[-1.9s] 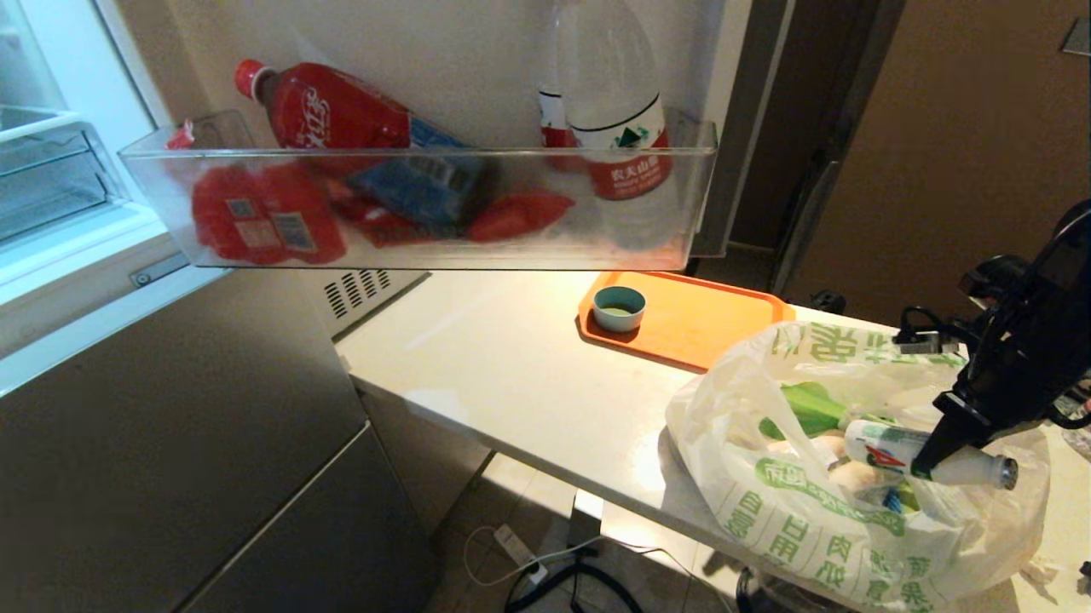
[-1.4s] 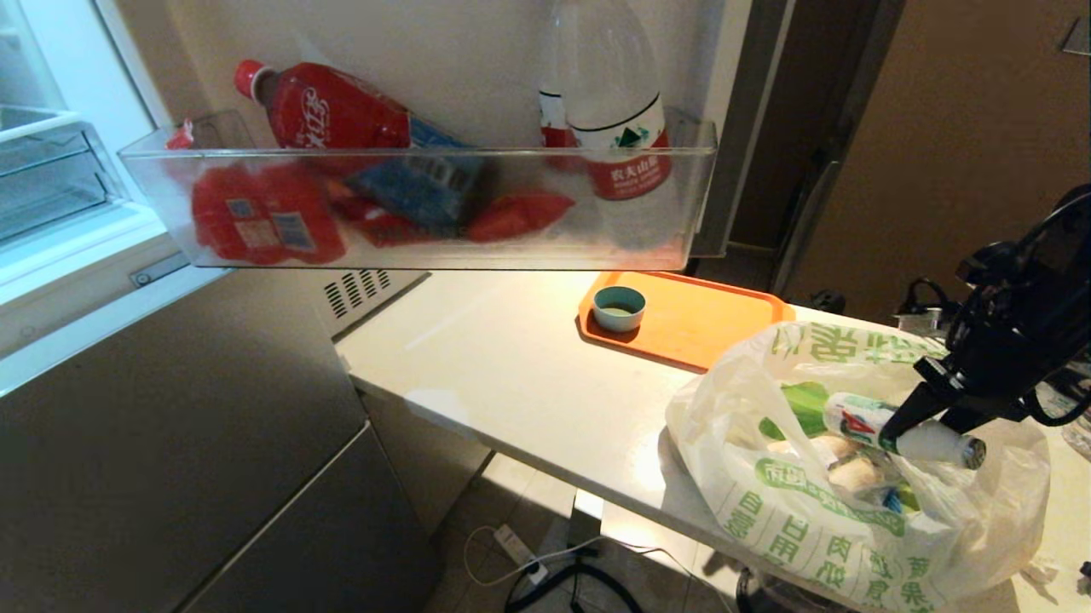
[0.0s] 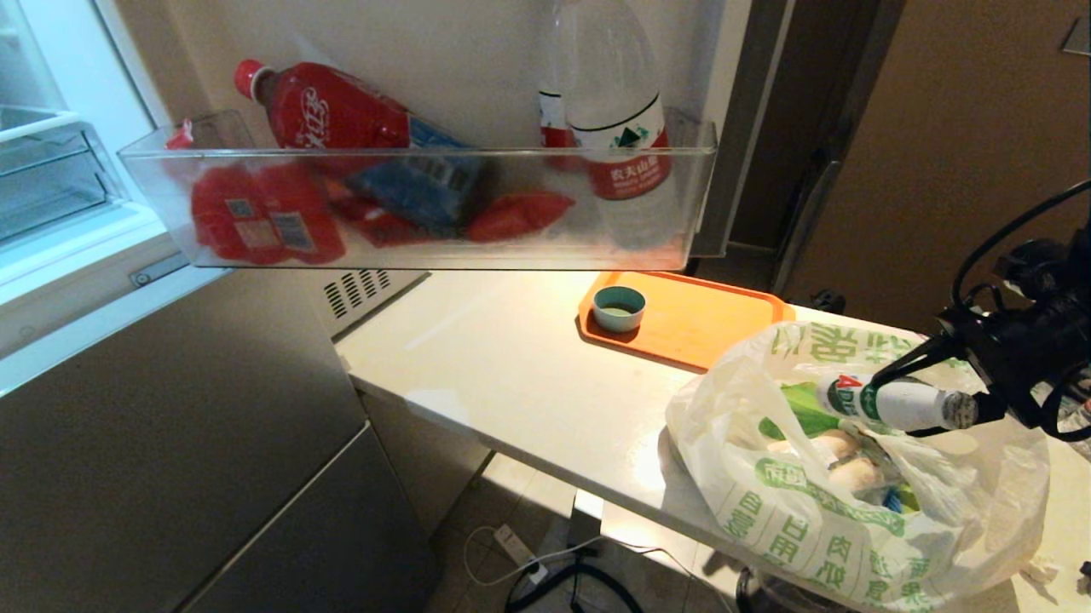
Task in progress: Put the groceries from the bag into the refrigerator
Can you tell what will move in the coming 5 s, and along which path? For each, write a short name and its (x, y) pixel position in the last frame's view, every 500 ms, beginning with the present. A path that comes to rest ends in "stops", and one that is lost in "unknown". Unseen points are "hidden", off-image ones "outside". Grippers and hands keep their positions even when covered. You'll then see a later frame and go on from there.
white drink bottle with green label: (895, 402) (897, 397) (898, 392) (901, 388) (896, 385) (887, 381) (877, 378) (867, 379) (856, 379) (845, 379) (841, 375)
robot's left gripper: outside outside outside outside outside (67, 537) (289, 473) (417, 431) (513, 423) (595, 414) (651, 423)
robot's right gripper: (923, 392) (929, 383) (931, 381) (936, 378) (934, 374) (922, 378) (911, 371) (889, 371) (879, 373) (876, 370) (872, 365)

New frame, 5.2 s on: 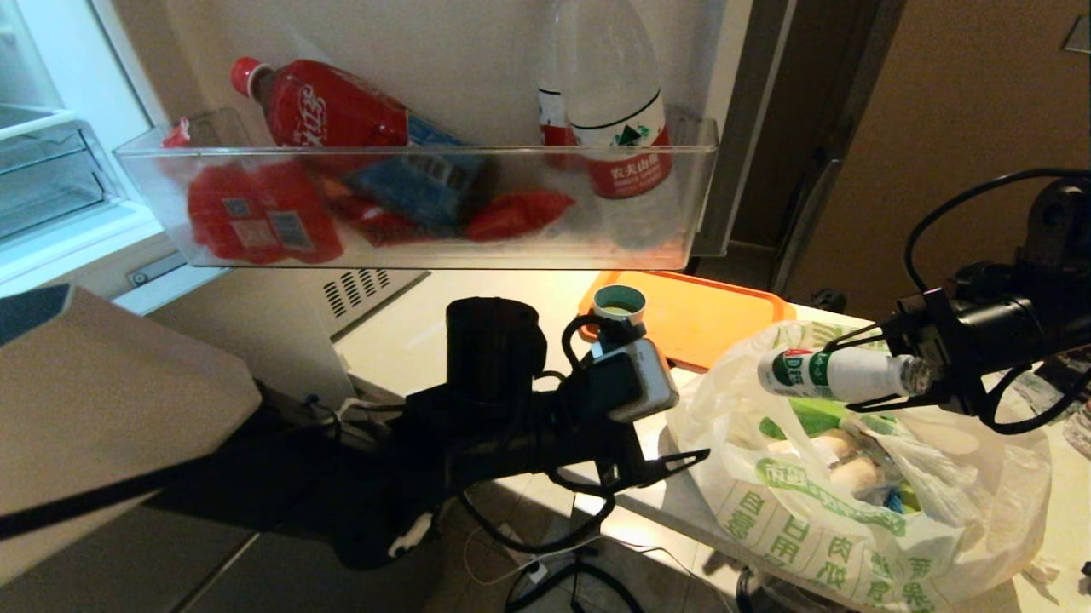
white drink bottle with green label: (839, 373) (819, 374) (808, 376) (800, 379) (794, 381) (790, 380) stops
robot's left gripper: (672, 409) (713, 420) (737, 399) (742, 397) (736, 395) (733, 401) (747, 404) (761, 409) (778, 413) (786, 398) (785, 402)
robot's right gripper: (871, 365) (848, 366) (834, 366) (821, 369) (814, 373) (809, 369) (803, 372) stops

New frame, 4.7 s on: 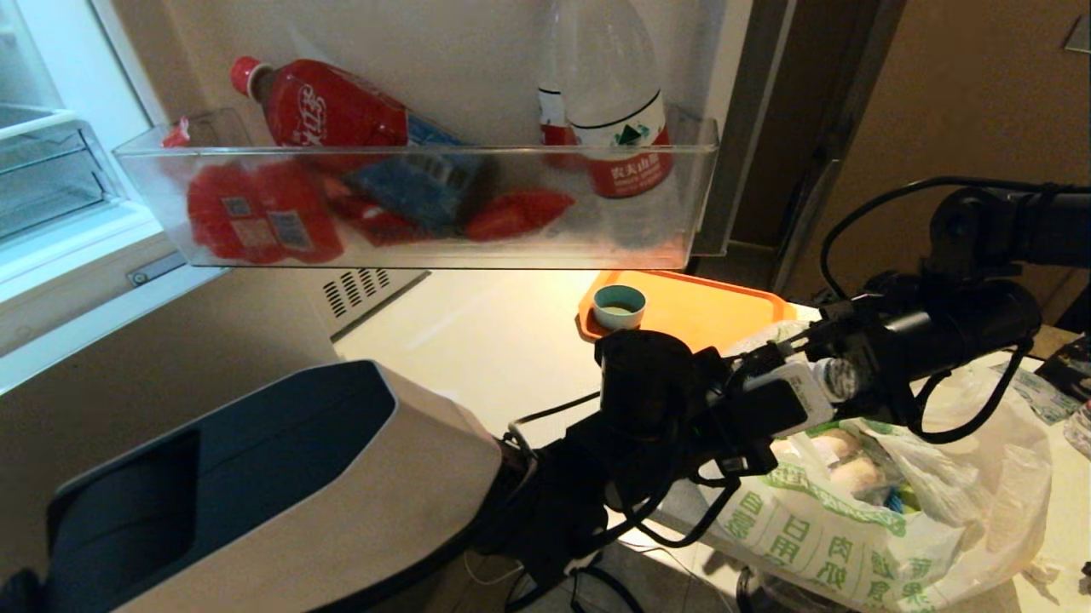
white drink bottle with green label: (782, 381) (783, 383) (784, 384) (766, 384) (713, 383) (651, 392) (570, 391) (504, 389) (440, 405) (379, 404) (343, 399)
robot's left gripper: (785, 399) (785, 403) (785, 401) (766, 385) (711, 383) (654, 397) (553, 396) (512, 372) (445, 431) (388, 411) (365, 403)
robot's right gripper: (798, 374) (798, 374) (793, 375) (822, 381) (864, 394) (885, 391) (912, 426) (988, 544) (1039, 535) (1085, 529) outside

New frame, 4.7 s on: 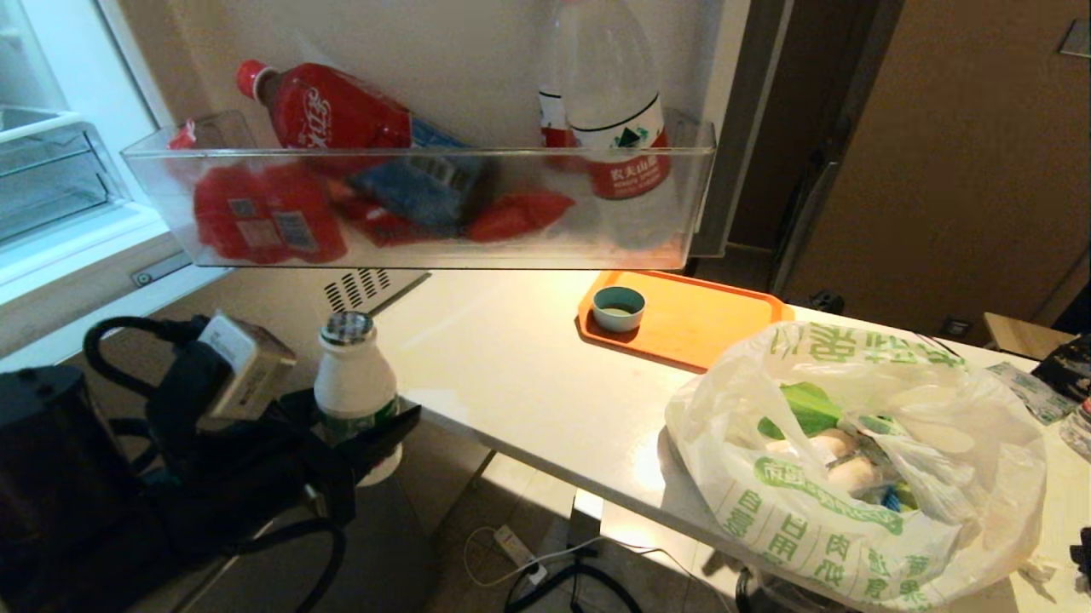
white drink bottle with green label: (358, 404) (335, 397) (305, 387) (238, 362) (170, 370) (71, 225) (55, 138) (57, 73) (24, 85) hidden hidden
robot's left gripper: (372, 404) (359, 397) (318, 392) (255, 370) (187, 376) (67, 238) (47, 105) (76, 91) (30, 95) outside outside

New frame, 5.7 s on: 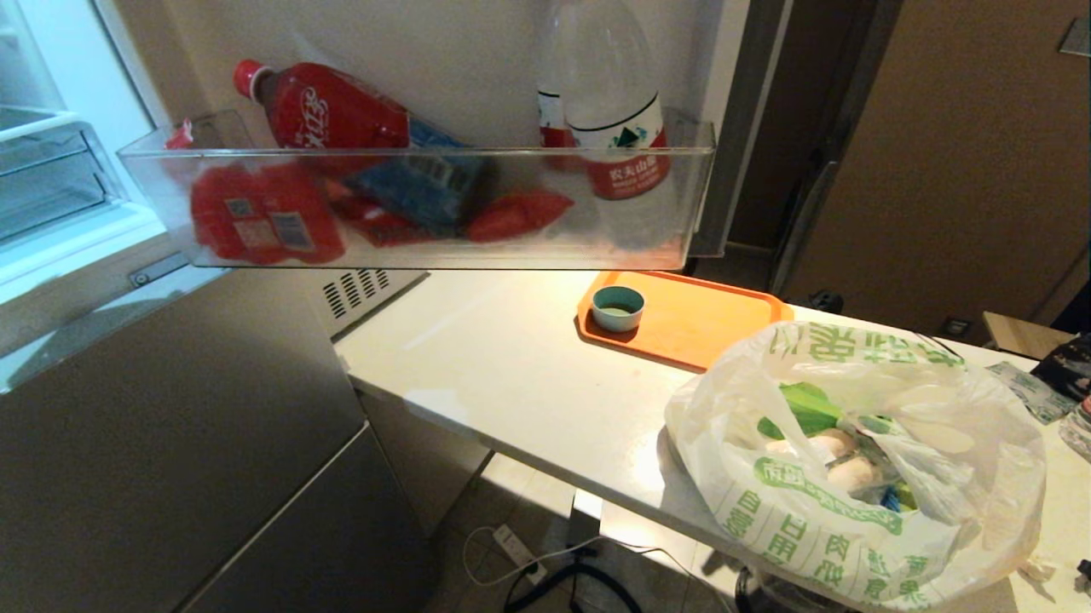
white drink bottle with green label: hidden hidden hidden hidden hidden hidden hidden hidden hidden (15, 245) (79, 151)
robot's left gripper: outside outside outside outside outside outside outside outside outside outside (104, 116)

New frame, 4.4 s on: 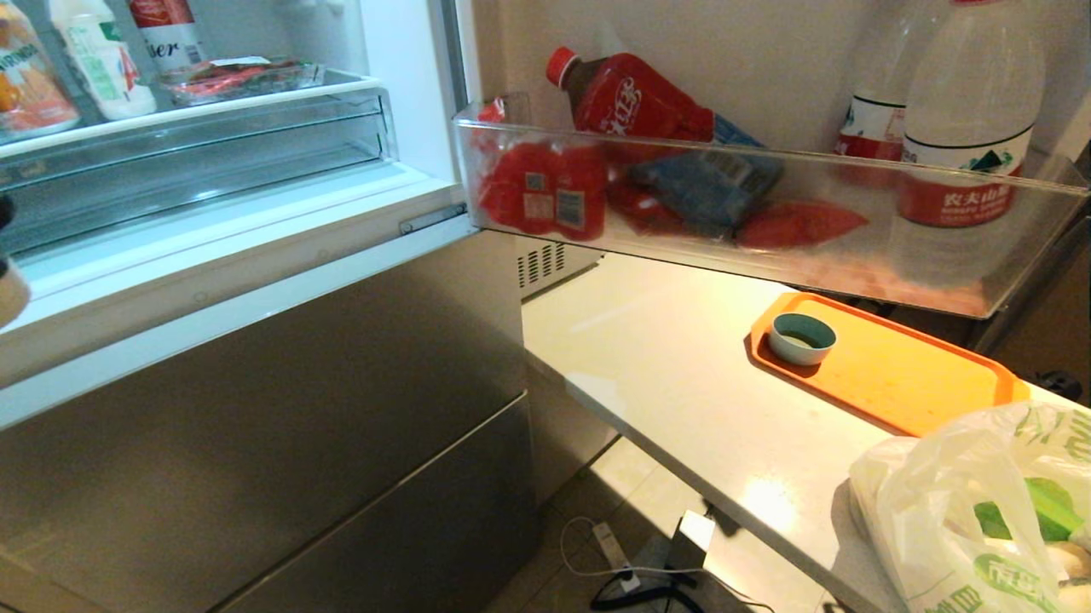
white drink bottle with green label: (2, 264) (67, 170) (129, 85) (168, 64) (162, 57) (119, 50) (116, 47) (113, 43) (118, 47) (111, 45) (78, 46)
robot's left gripper: outside (90, 123) (138, 87) (179, 66) (170, 63) (126, 45) (125, 40) (115, 36) (120, 46) (112, 42) (83, 37)

